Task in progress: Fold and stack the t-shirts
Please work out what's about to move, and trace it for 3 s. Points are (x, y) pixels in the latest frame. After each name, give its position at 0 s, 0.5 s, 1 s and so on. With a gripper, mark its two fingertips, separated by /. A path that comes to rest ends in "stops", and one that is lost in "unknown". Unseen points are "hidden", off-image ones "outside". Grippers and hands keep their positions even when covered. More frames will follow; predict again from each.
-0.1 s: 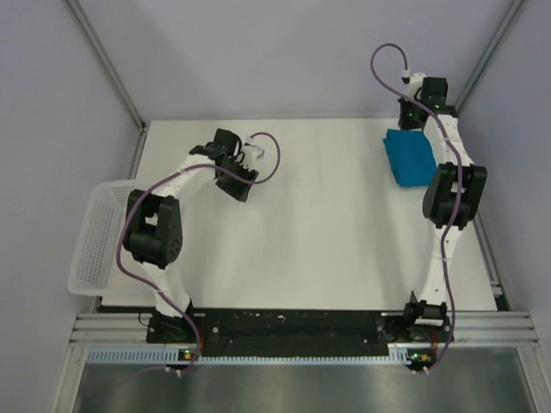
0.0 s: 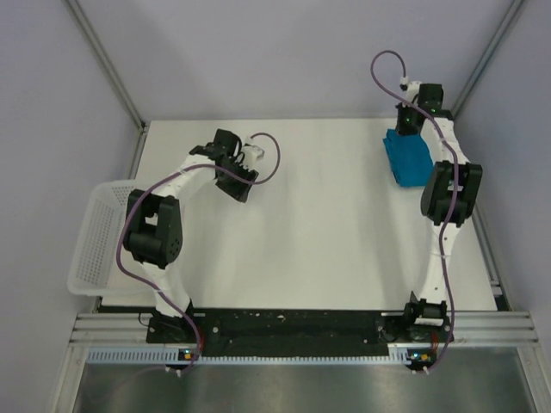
robot's left gripper: (235, 193)/(246, 200) (235, 193)/(245, 200) (226, 190)/(240, 201) (194, 205)/(220, 213) (190, 200)/(217, 206) stops
robot's right gripper: (396, 131)/(396, 131) (381, 138)/(382, 138) (379, 139)/(406, 136) (377, 204)/(405, 203) (382, 206)/(411, 206) (384, 202)/(414, 202) (385, 202)/(414, 202)

